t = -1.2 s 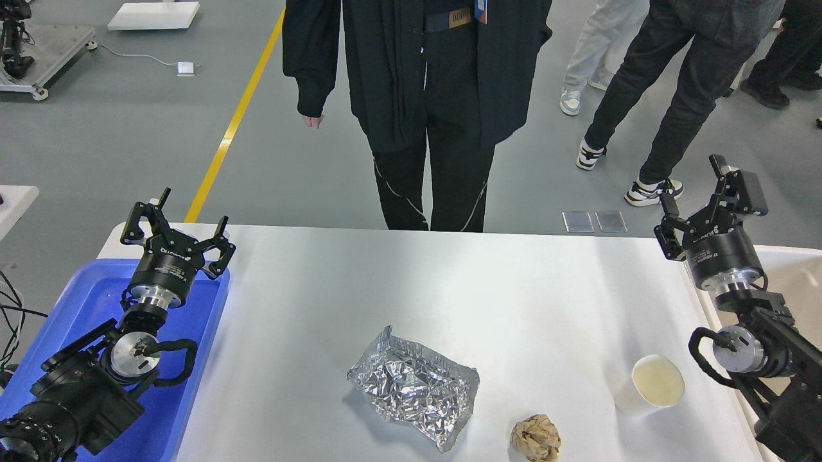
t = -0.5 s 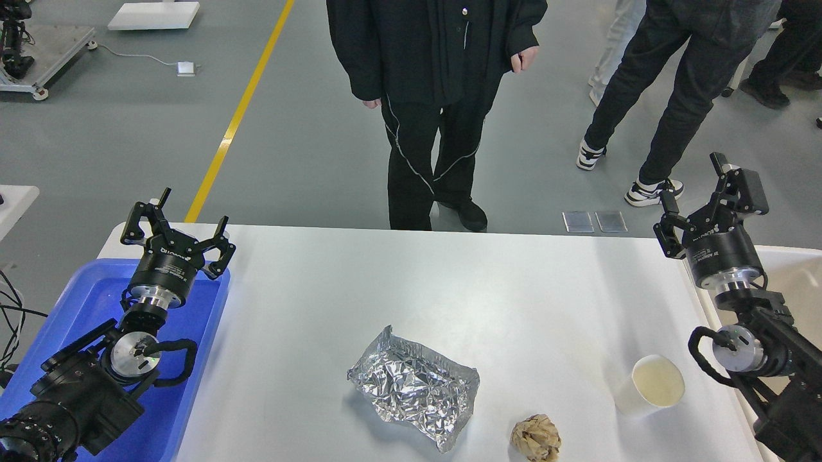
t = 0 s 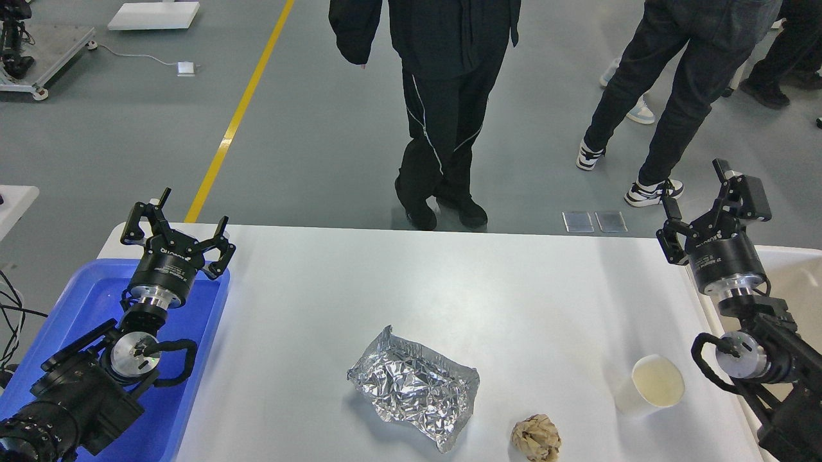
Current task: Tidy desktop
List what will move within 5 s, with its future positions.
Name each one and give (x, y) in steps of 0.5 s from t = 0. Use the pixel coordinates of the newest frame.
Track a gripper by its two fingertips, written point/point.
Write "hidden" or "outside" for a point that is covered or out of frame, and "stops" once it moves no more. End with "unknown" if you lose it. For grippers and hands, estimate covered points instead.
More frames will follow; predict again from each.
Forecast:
white paper cup: (649, 386) (649, 386) (649, 386) (649, 386) (649, 386) (649, 386) (649, 386) (649, 386) (658, 391) (669, 392) (666, 370)
robot's right gripper: (730, 158)/(681, 192) (729, 158)/(680, 191) (746, 154)/(712, 194) (676, 214)/(696, 238) (670, 305)/(708, 294) (652, 356)/(681, 334) (648, 372)/(678, 352) (651, 380)/(677, 363) (653, 380)/(665, 372) (667, 384)/(667, 384) (662, 364)/(662, 364)

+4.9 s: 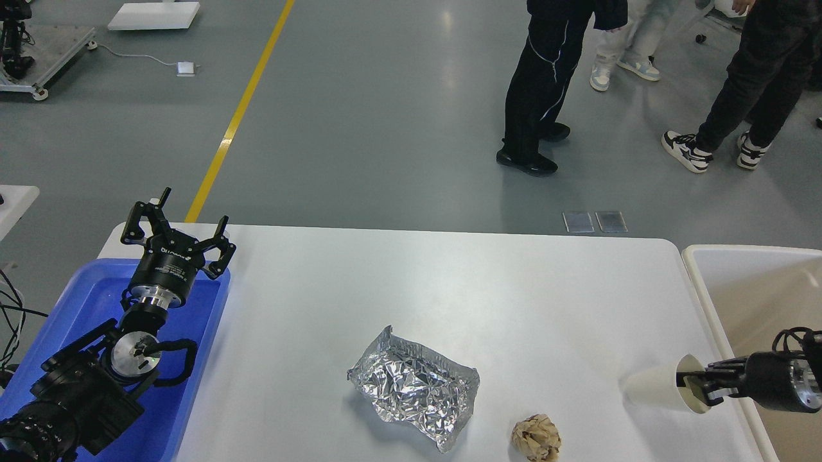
white paper cup: (668, 384) (660, 314) (676, 194) (709, 163) (815, 192) hidden (819, 364) (809, 376) hidden hidden hidden
robot's right gripper: (663, 372)/(663, 372) (656, 294)/(656, 294) (674, 183)/(674, 183) (736, 153)/(736, 153) outside outside outside (816, 361)/outside (787, 320)/outside (780, 194)/(812, 239) (792, 107)/(790, 162)

